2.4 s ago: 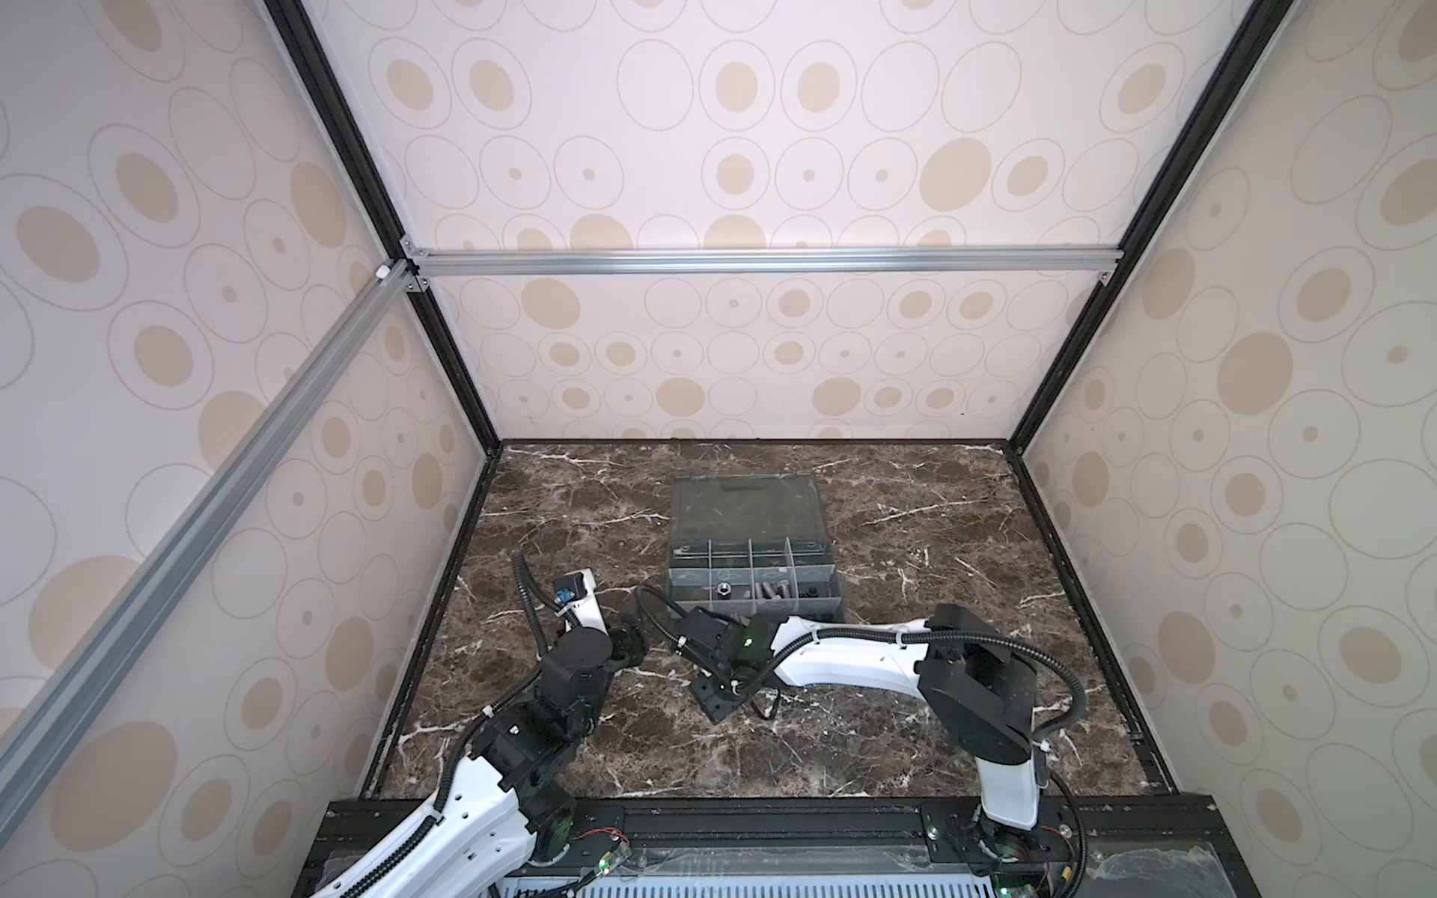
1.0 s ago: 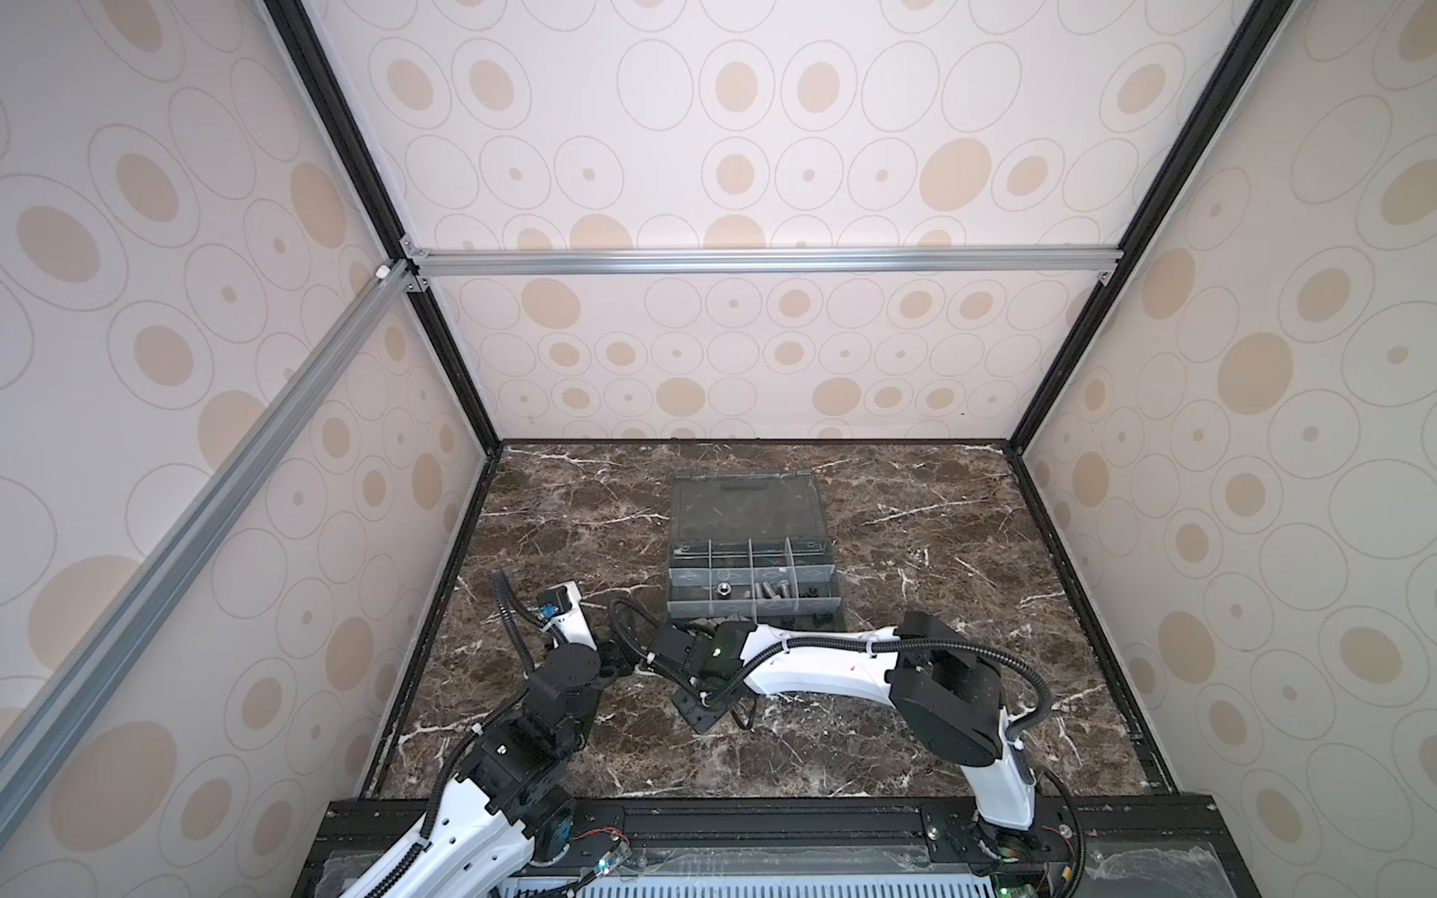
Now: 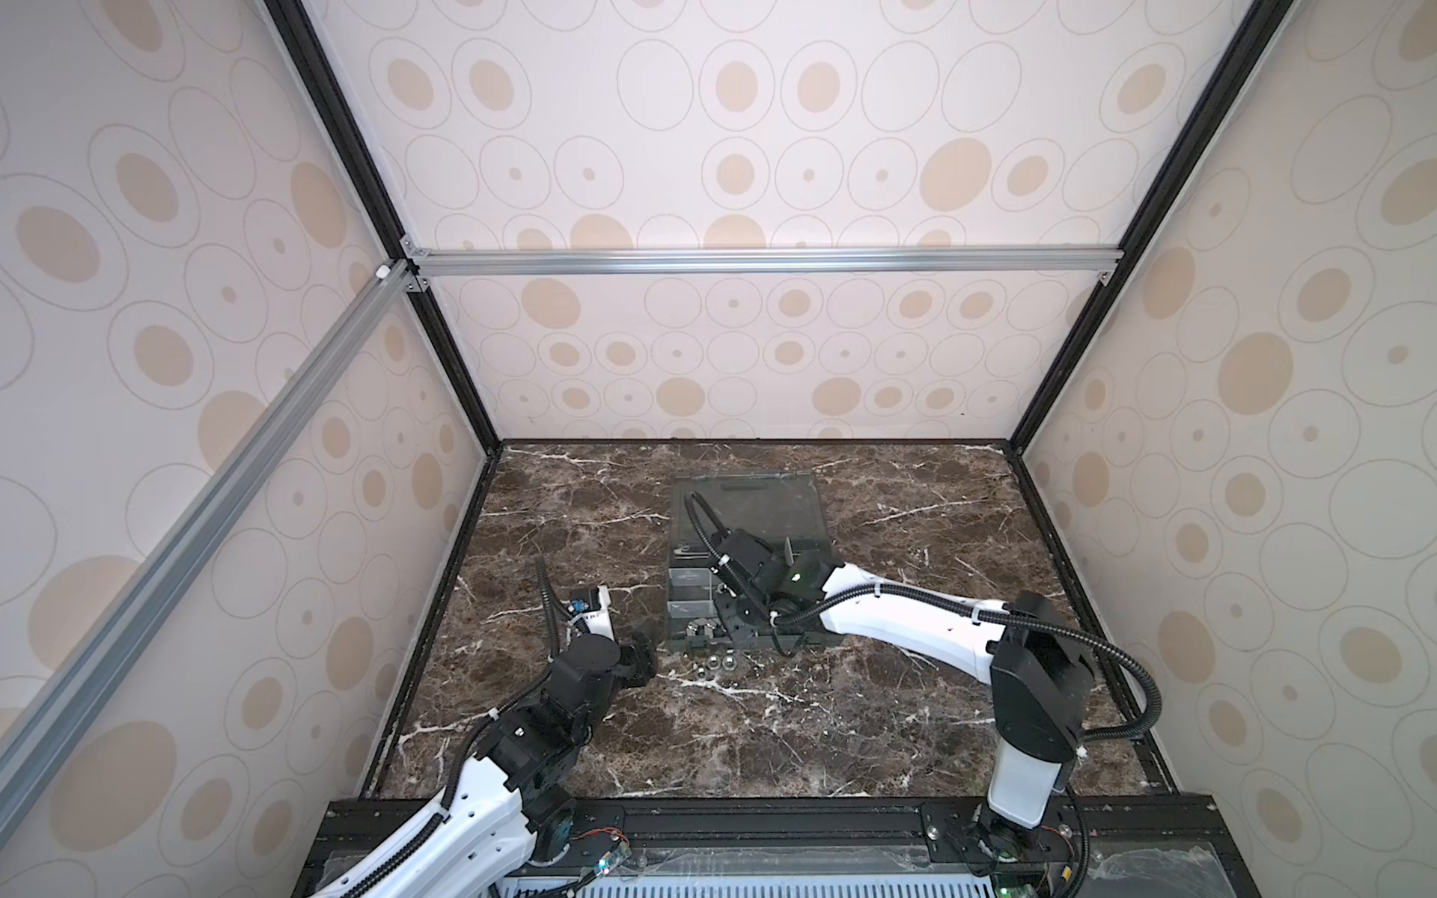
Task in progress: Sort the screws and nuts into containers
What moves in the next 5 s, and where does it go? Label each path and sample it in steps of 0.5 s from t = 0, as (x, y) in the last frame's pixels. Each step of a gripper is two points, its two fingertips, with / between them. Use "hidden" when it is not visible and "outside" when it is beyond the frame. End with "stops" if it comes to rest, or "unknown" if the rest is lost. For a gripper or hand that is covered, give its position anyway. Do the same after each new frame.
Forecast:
left gripper: (638, 647)/(653, 669) (656, 647)/(667, 671) (660, 649)/(671, 674) (667, 652)/(677, 677) (680, 653)/(688, 678) (691, 655)/(697, 679) (704, 656)/(707, 682) (716, 661)/(717, 688) (724, 669)/(721, 696) (727, 673)/(722, 699) (732, 679)/(726, 700)
right gripper: (732, 624)/(725, 611) (739, 597)/(733, 583) (750, 596)/(744, 577) (780, 612)/(774, 589) (826, 648)/(824, 624) (840, 663)/(839, 637) (850, 673)/(850, 646) stops

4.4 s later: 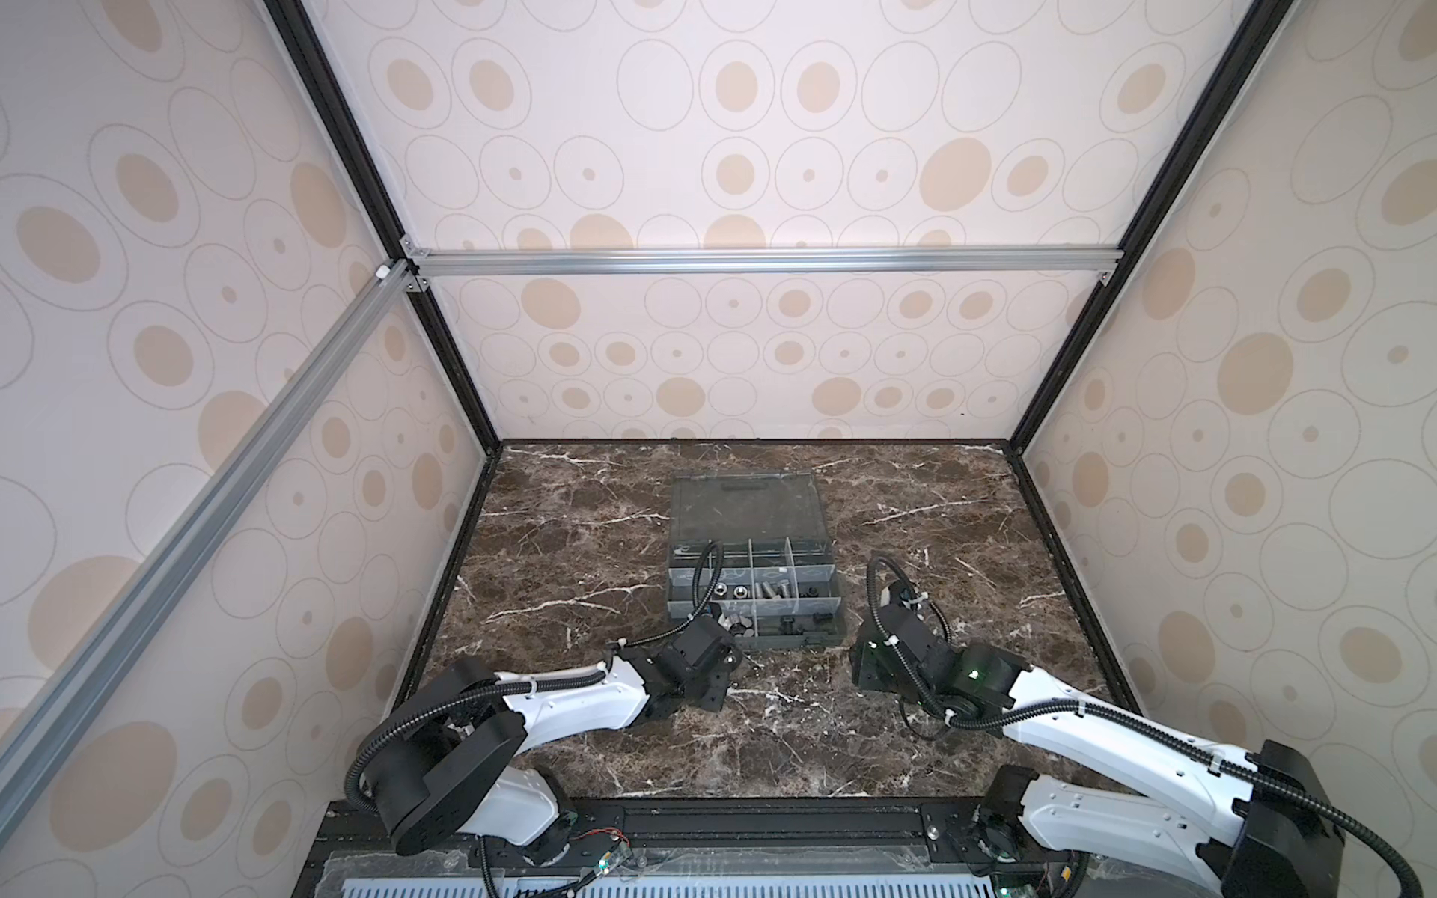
left gripper: (725, 671)/(721, 698) (732, 678)/(725, 700) (732, 685)/(727, 698) (732, 682)/(727, 696) (750, 606)/(746, 620) (742, 592)/(737, 605) (737, 585)/(733, 602) (724, 590)/(721, 613) (703, 604)/(701, 629) (694, 611)/(694, 635) (683, 617)/(687, 642)
right gripper: (853, 680)/(853, 653) (855, 680)/(855, 653) (855, 680)/(855, 653) (855, 680)/(855, 653) (858, 682)/(858, 656) (861, 682)/(861, 656) (861, 682)/(861, 656) (857, 682)/(857, 656) (851, 682)/(851, 656) (840, 682)/(840, 656) (802, 685)/(797, 658)

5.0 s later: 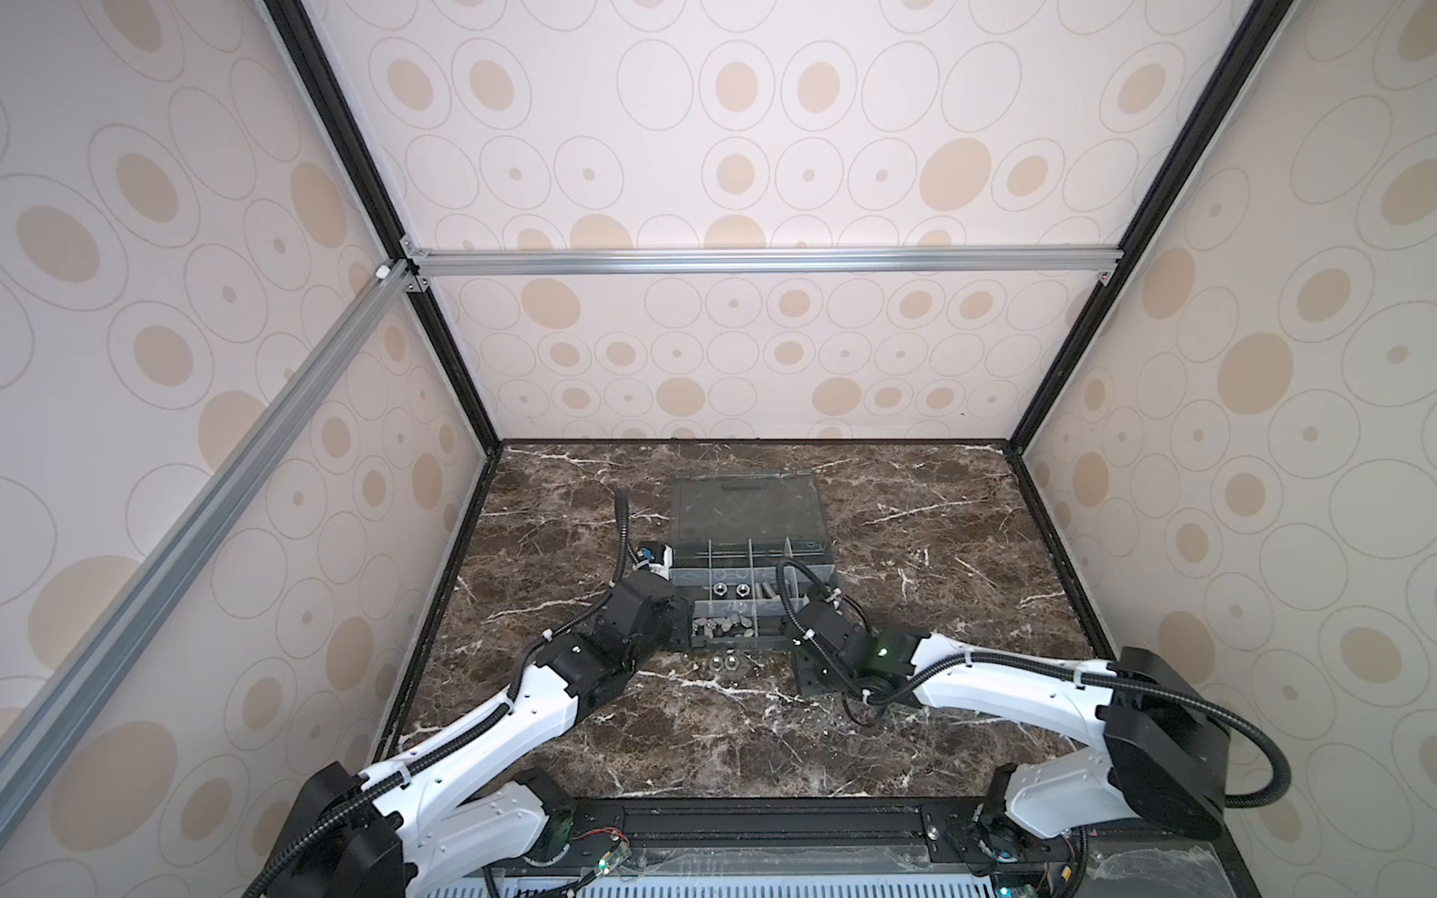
left gripper: (683, 617)/(687, 642) (677, 623)/(681, 648) (673, 625)/(678, 650) (670, 626)/(674, 651) (669, 626)/(674, 651) (669, 626)/(674, 651) (665, 633)/(671, 657) stops
right gripper: (802, 685)/(797, 658) (752, 689)/(744, 662) (738, 688)/(728, 663) (729, 687)/(718, 664) (726, 691)/(718, 675) (743, 706)/(736, 692) (741, 649)/(735, 636) (732, 603)/(726, 590) (726, 603)/(721, 587) stops

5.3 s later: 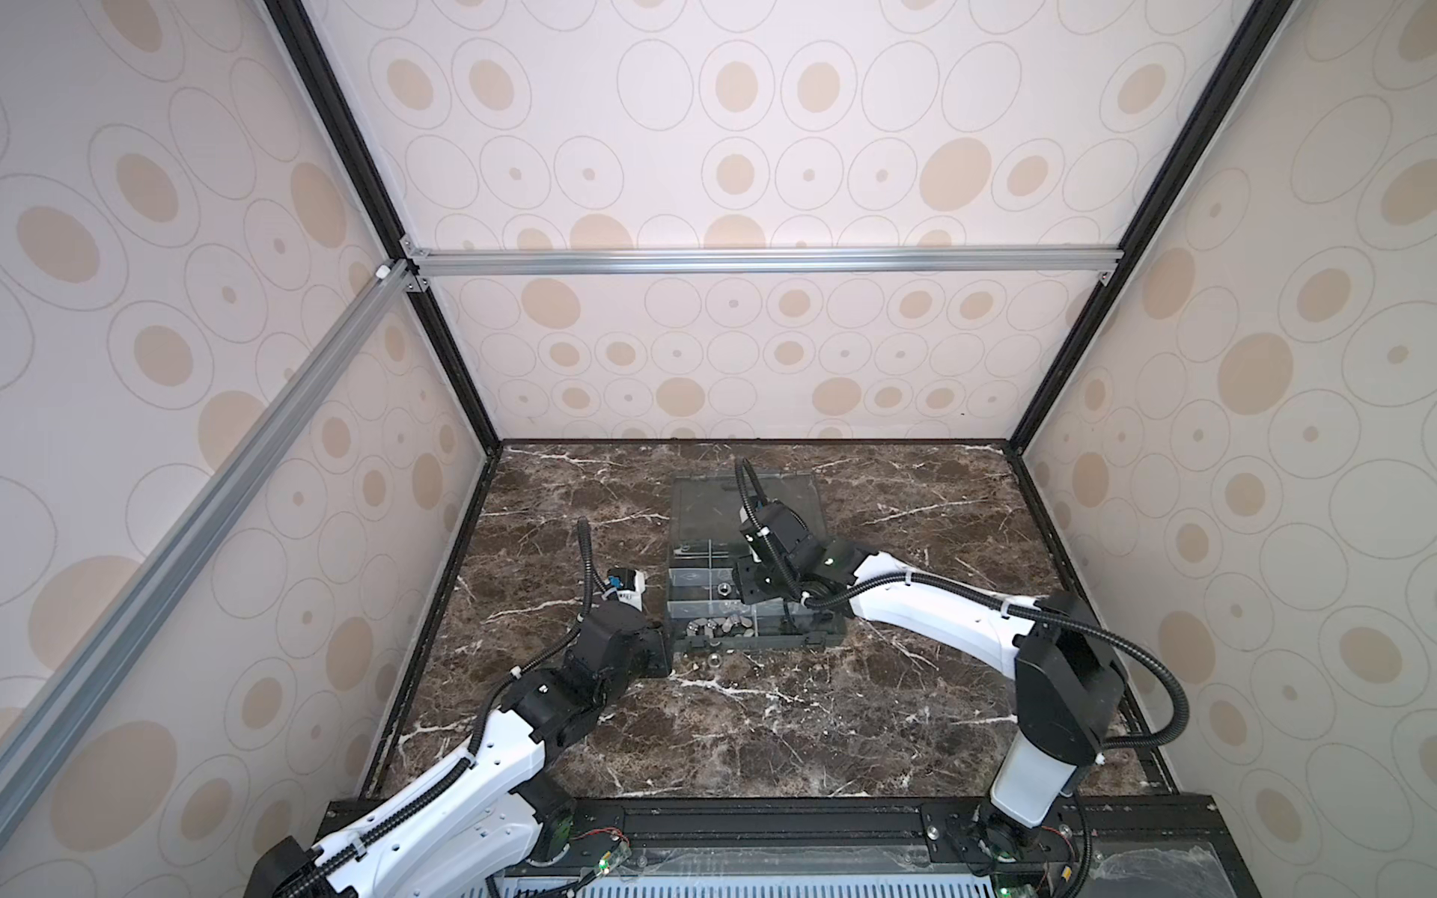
left gripper: (665, 644)/(671, 669) (673, 644)/(680, 669) (686, 647)/(692, 672) (707, 652)/(708, 678) (727, 658)/(725, 685) (731, 661)/(726, 687) (733, 664)/(727, 688) (735, 669)/(728, 691) (736, 675)/(730, 694) (734, 680)/(730, 694) (739, 657)/(734, 670)
right gripper: (748, 597)/(739, 575) (797, 629)/(792, 604) (829, 651)/(827, 624) (837, 658)/(836, 631) (844, 665)/(844, 638) (845, 665)/(845, 638) stops

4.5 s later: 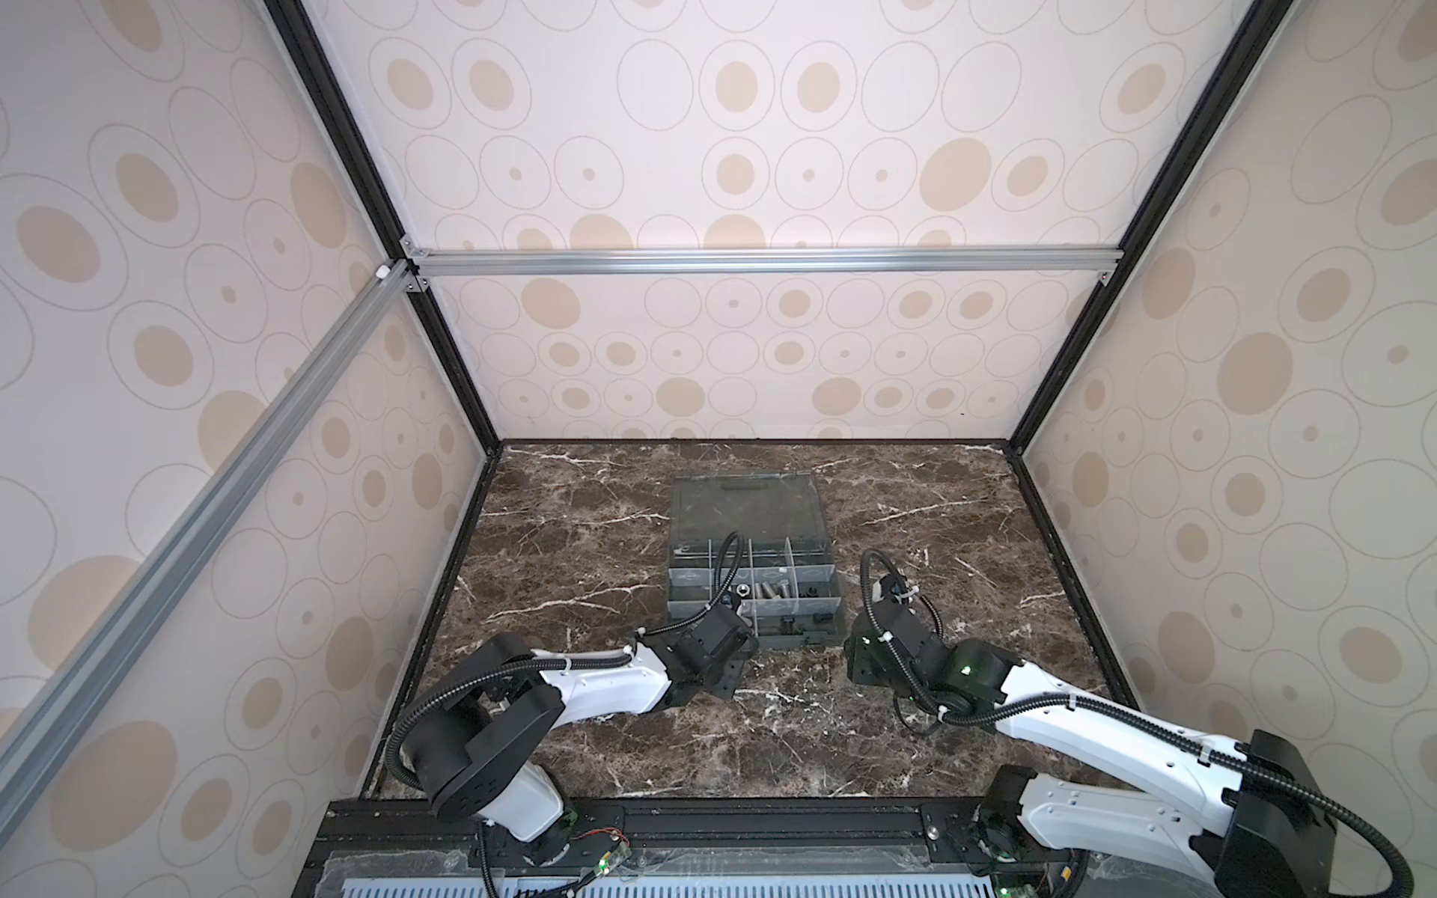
left gripper: (734, 680)/(730, 694) (739, 657)/(734, 670) (743, 633)/(739, 647) (736, 590)/(732, 604) (743, 575)/(739, 597) (715, 565)/(713, 592) (666, 574)/(673, 596) (602, 579)/(627, 583) (523, 619)/(549, 611) (536, 603)/(561, 599) (571, 584)/(598, 588)
right gripper: (851, 673)/(851, 647) (852, 673)/(852, 647) (853, 673)/(853, 647) (855, 673)/(855, 647) (860, 671)/(860, 644) (871, 671)/(873, 644) (886, 651)/(892, 625) (895, 612)/(912, 594) (909, 601)/(934, 589) (915, 583)/(939, 575) (918, 590)/(943, 586)

